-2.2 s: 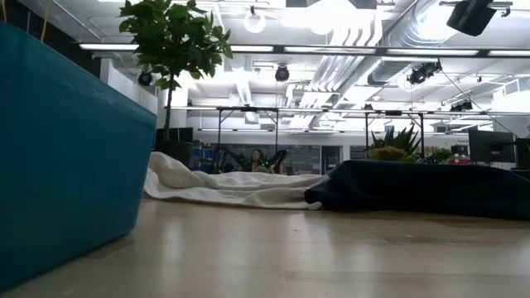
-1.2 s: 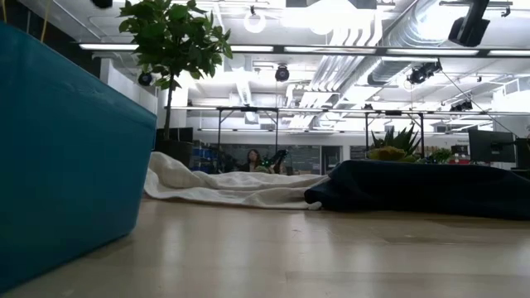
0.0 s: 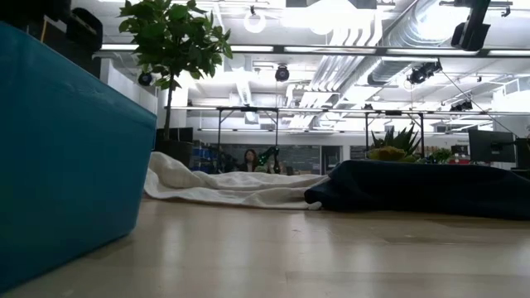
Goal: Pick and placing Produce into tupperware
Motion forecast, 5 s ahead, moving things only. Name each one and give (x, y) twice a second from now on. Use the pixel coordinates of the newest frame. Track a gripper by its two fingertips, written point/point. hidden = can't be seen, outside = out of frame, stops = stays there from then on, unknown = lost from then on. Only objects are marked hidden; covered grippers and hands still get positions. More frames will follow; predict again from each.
robot's left gripper: outside outside outside (82, 18)/(82, 18) stops
robot's right gripper: outside outside outside outside outside outside outside outside outside outside (426, 21)/(426, 21)

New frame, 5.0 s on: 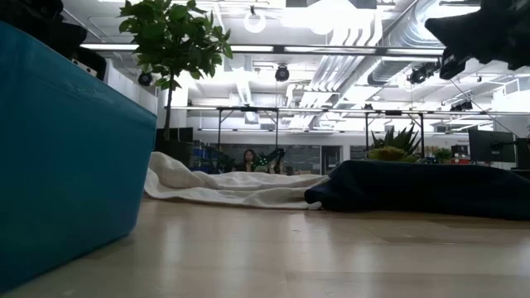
robot's left gripper: (80, 22)/(80, 22) (80, 22)/(80, 22) (80, 22)/(80, 22) (80, 22)/(80, 22) (80, 22)/(80, 22) (80, 22)/(80, 22) (101, 33)/(100, 33) (122, 48)/(122, 48) stops
robot's right gripper: (426, 21)/(426, 21) (419, 53)/(419, 53) (416, 72)/(416, 72) (415, 77)/(415, 77) stops

